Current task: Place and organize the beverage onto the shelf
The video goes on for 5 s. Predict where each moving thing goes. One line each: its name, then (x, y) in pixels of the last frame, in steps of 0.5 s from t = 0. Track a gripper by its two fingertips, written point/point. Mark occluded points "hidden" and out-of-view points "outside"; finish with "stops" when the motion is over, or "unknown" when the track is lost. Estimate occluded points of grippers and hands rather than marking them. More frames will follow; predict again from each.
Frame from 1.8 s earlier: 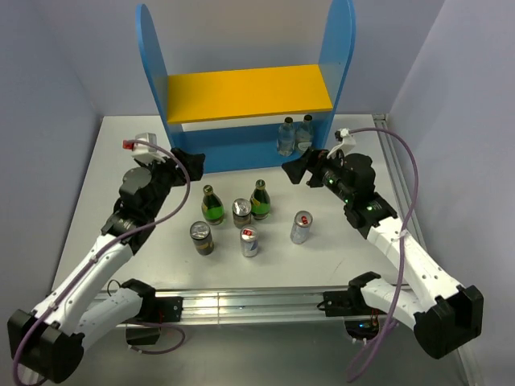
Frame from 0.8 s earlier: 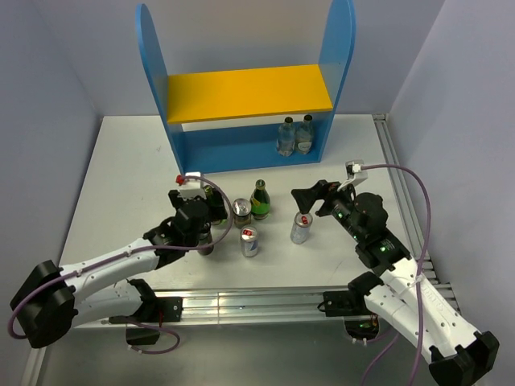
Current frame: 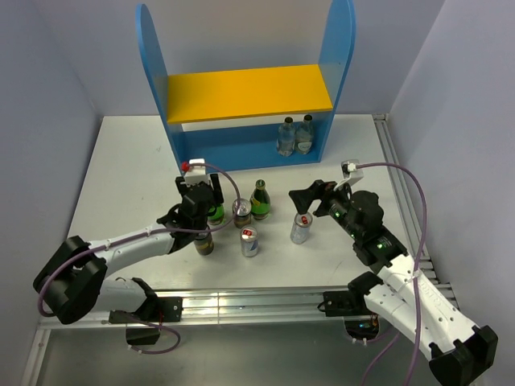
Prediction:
green glass bottle: (212, 206) (210, 204) (214, 176) (207, 127) (191, 98) (189, 86) (186, 79) stops
robot's left gripper: (196, 184)/(216, 183) (202, 182)/(211, 181) (209, 148)/(219, 148) (198, 96)/(209, 95) (177, 64)/(188, 63) (174, 54)/(184, 53) (172, 47)/(185, 45) (162, 52)/(195, 47) (150, 44)/(188, 37) (210, 132)/(242, 138) (228, 168)/(255, 173)

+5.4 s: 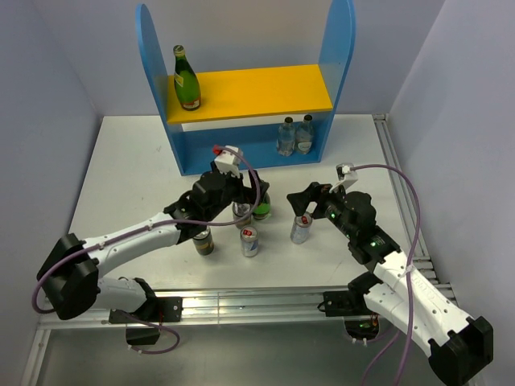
green glass bottle: (260, 201) (260, 201) (260, 200) (260, 199) (253, 159) (239, 114) (227, 99) (221, 92) (216, 81) (213, 76) (212, 75)
robot's left gripper: (243, 177)/(268, 184) (250, 185)/(274, 191) (251, 183)/(267, 186) (255, 180)/(264, 181) (254, 148)/(263, 149) (225, 78)/(235, 78) (222, 71)/(232, 71) (214, 62)/(224, 62) (208, 52)/(218, 52) (205, 48)/(215, 47) (193, 47)/(224, 45)

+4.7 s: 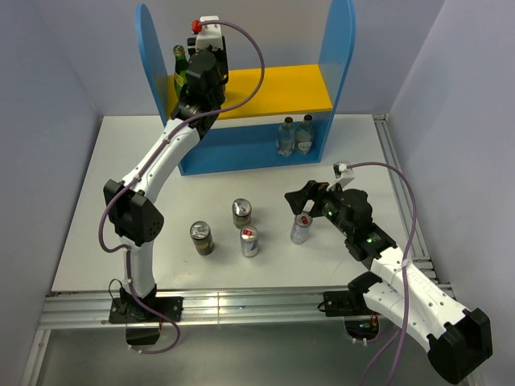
silver and blue Red Bull can: (301, 228) (301, 228) (301, 228) (301, 228) (301, 228) (299, 226) (301, 221) (307, 210) (311, 198) (310, 148) (309, 95)
robot's left gripper: (202, 47)/(216, 47) (193, 50)/(226, 48) (202, 89)/(241, 90) (205, 174)/(238, 176) (220, 205)/(250, 210) (225, 225)/(255, 230) (236, 234)/(266, 242) (245, 235)/(274, 243) (237, 233)/(265, 238) (244, 231)/(260, 233) (244, 231)/(260, 233)
robot's right gripper: (286, 194)/(307, 193) (286, 194)/(307, 193) (290, 195)/(312, 193) (297, 214)/(322, 218) (292, 221)/(318, 226) (293, 214)/(310, 218) (296, 212)/(313, 216) (306, 197)/(323, 202) (308, 189)/(325, 194) (307, 137)/(326, 143) (309, 77)/(329, 84)

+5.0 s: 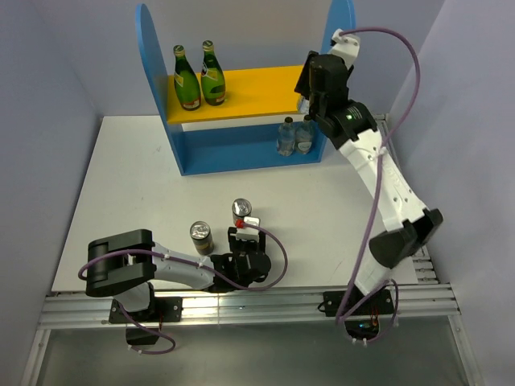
silver and blue Red Bull can: (309, 91) (314, 85) (313, 79) stops
robot's left gripper: (244, 231)/(260, 233) (245, 232)/(261, 234) (245, 232)/(261, 235) (246, 234)/(263, 237) (250, 239)/(267, 243) (261, 232)/(278, 238) (282, 123)/(302, 128) (274, 86)/(292, 91) (272, 73)/(289, 76) (281, 75)/(297, 79) (281, 70)/(302, 76)
robot's right gripper: (307, 76)/(327, 82) (309, 70)/(328, 75) (309, 63)/(328, 68) (300, 71)/(327, 78) (299, 102)/(328, 107) (308, 140)/(337, 147) (310, 186)/(336, 194) (307, 194)/(333, 200) (304, 196)/(330, 201) stops

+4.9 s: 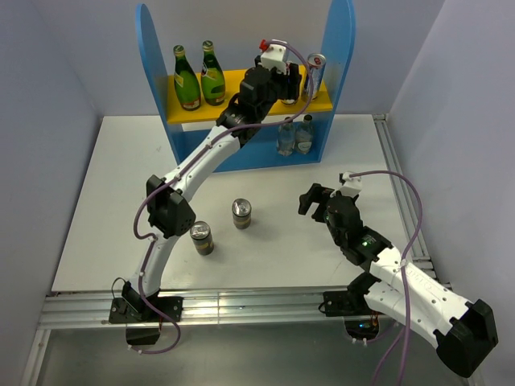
black and yellow can: (202, 238) (202, 238) (202, 238) (202, 238) (202, 238) (202, 238) (202, 236) (202, 231) stops
robot's left gripper: (281, 72)/(301, 77) (280, 67)/(304, 73) (274, 88)/(303, 98) (242, 173)/(275, 182) (230, 259)/(262, 267) (203, 254)/(233, 258) (202, 247)/(230, 251) (208, 237)/(237, 239) (210, 235)/(239, 236) (208, 238)/(237, 238) (197, 235)/(226, 234)
robot's right gripper: (301, 196)/(327, 201) (300, 197)/(326, 202) (300, 199)/(325, 204) (290, 204)/(314, 205) (257, 224)/(281, 215) (234, 229)/(257, 217) (230, 221)/(253, 212) (231, 214)/(248, 208) stops

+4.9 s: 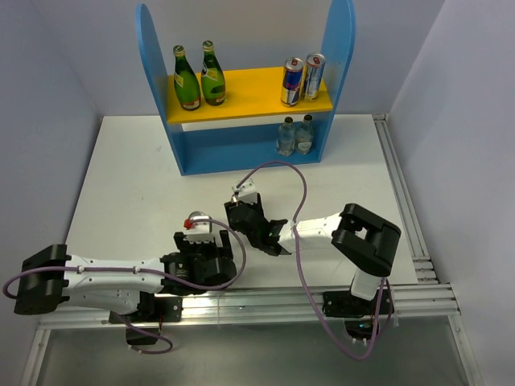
black and yellow can: (200, 228) hidden hidden hidden hidden hidden hidden hidden (195, 150) stops
black and yellow can: (241, 208) (243, 206) (247, 204) (249, 202) (253, 203) (253, 203) (253, 203) (253, 203) (247, 193) (204, 178) hidden
robot's left gripper: (197, 237)/(226, 236) (194, 225)/(222, 221) (189, 213)/(216, 207) (193, 207)/(210, 203) (193, 179)/(210, 175) (185, 157)/(200, 152) (185, 152)/(200, 147) (185, 156)/(208, 147) (192, 169)/(217, 160) (144, 191)/(170, 172) (142, 207)/(167, 189)
robot's right gripper: (232, 213)/(249, 208) (234, 211)/(251, 206) (236, 209)/(253, 205) (238, 207)/(255, 203) (242, 207)/(258, 204) (242, 207)/(259, 204) (242, 207)/(259, 204) (243, 207)/(259, 204) (243, 205)/(260, 201) (191, 193)/(207, 185) (234, 158)/(251, 157)

